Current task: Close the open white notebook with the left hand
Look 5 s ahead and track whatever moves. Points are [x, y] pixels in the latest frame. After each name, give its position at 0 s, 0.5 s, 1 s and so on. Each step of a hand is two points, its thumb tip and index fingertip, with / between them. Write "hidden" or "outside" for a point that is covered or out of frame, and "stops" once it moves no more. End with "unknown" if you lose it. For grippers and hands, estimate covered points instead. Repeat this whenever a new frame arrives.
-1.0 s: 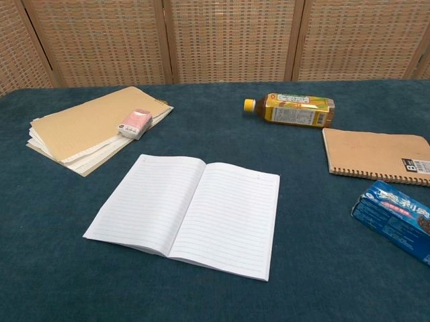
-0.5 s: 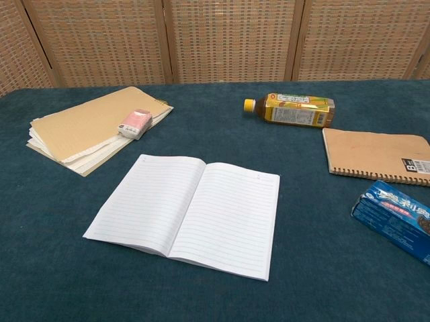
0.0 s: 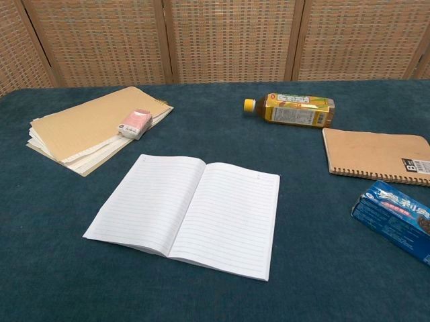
white lined notebook with yellow cover: [187, 213] [187, 213] [187, 213] [187, 213] [187, 213] [187, 213] [189, 210] [193, 205] [197, 199] [201, 194] [208, 193]
left robot hand: outside [10, 196]/[29, 110] [81, 229]/[123, 151] [91, 241]/[132, 169] [97, 246]/[138, 178] [103, 245]/[142, 177] [106, 238]/[145, 176] [109, 221]/[150, 176] [114, 205]/[157, 162] [121, 180]/[166, 128] [148, 162]/[195, 103]

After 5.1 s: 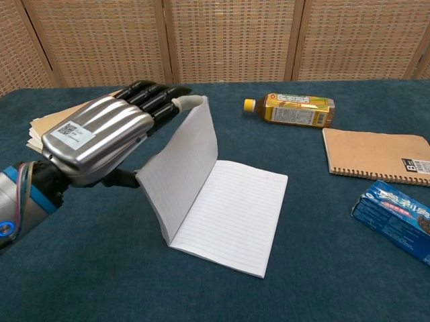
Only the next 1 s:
white lined notebook with yellow cover: [210, 193] [230, 207] [231, 215]
left robot hand: [154, 158]/[202, 99] [192, 151]/[235, 91] [178, 159]/[219, 95]

